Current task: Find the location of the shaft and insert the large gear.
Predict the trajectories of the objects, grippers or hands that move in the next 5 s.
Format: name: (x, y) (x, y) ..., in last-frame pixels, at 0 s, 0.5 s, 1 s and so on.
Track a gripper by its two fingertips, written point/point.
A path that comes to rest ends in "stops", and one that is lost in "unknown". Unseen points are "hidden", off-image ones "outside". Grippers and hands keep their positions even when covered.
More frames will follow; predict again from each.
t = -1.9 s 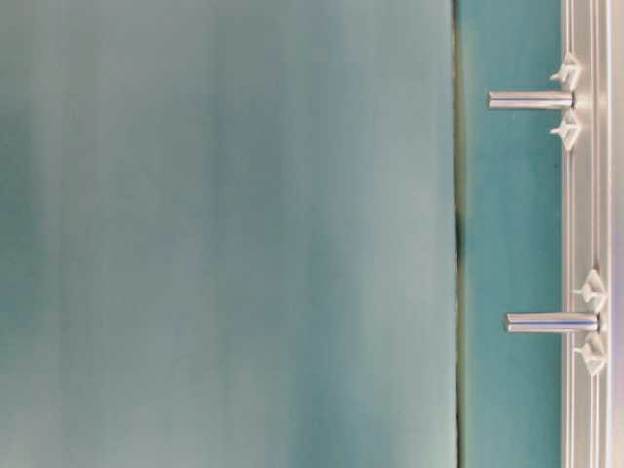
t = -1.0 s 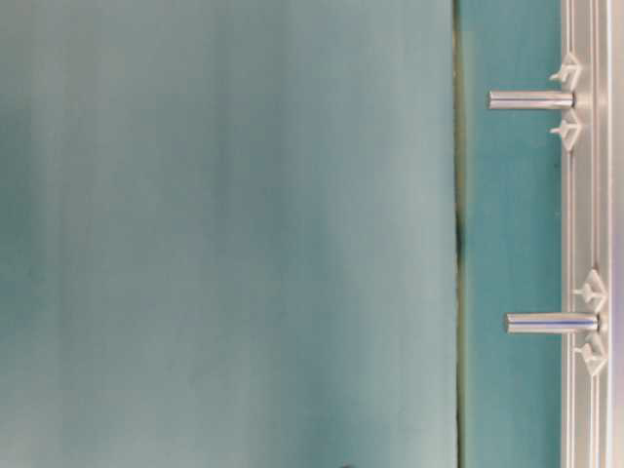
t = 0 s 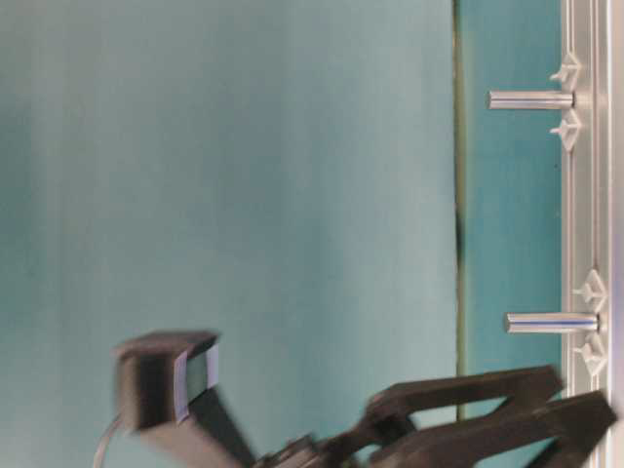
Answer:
black robot gripper: (610, 406)/(558, 377) outside outside outside outside outside outside outside outside outside (514, 221)/(485, 215)

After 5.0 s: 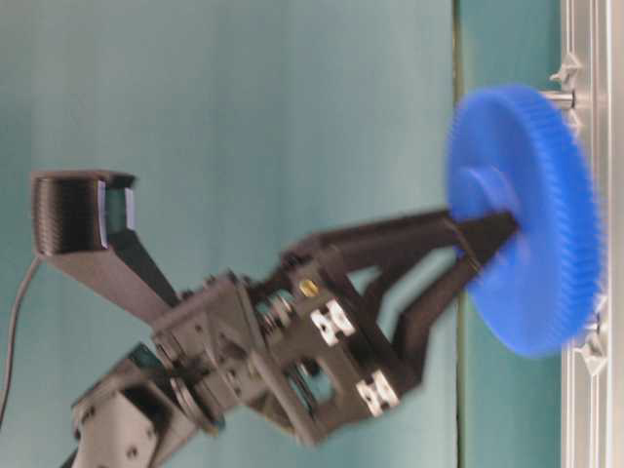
large blue gear: (525, 219) (457, 131) (483, 93) (493, 86) (487, 91) (484, 93) (485, 91) (487, 88) (487, 93) (487, 99) (541, 98)
black robot gripper: (514, 221)/(485, 215) (450, 128)/(430, 133) (482, 86)/(458, 95) (492, 72)/(470, 84) (483, 71)/(466, 83) (476, 70)/(465, 82) (476, 67)/(466, 79) (476, 63)/(468, 77) (474, 69)/(469, 82) (475, 75)/(470, 88) (500, 94)/(485, 109)

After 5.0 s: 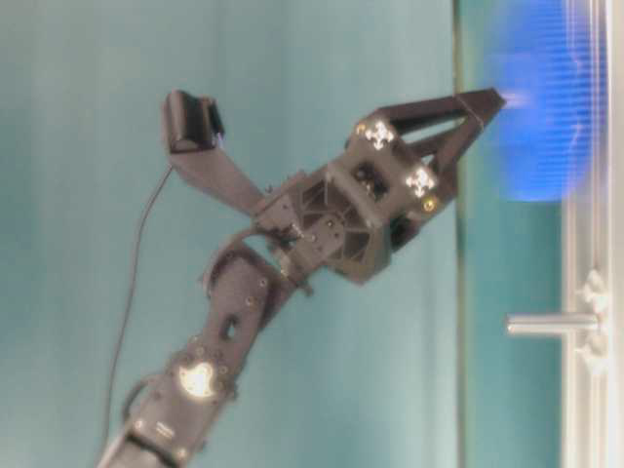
large blue gear: (541, 98) (555, 98) stops
black robot gripper: (500, 95)/(485, 109) (503, 90)/(482, 113) (490, 99)/(471, 123) (459, 119)/(442, 143) (426, 152)/(407, 175) (379, 193)/(361, 213) (344, 253)/(329, 265) (323, 310)/(311, 316) (309, 356)/(303, 348) (297, 392)/(297, 372) (292, 398)/(294, 378)

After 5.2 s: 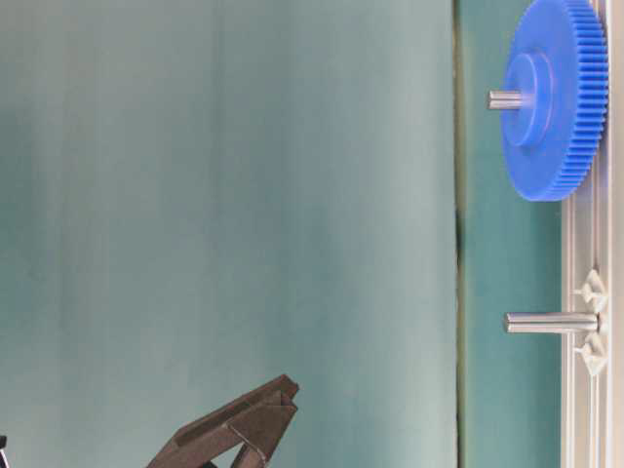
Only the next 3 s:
black robot gripper: (291, 400)/(293, 380) (287, 403)/(290, 383) (285, 407)/(288, 386) (287, 410)/(290, 389) (287, 412)/(290, 390) (285, 414)/(288, 392) (283, 416)/(286, 393)

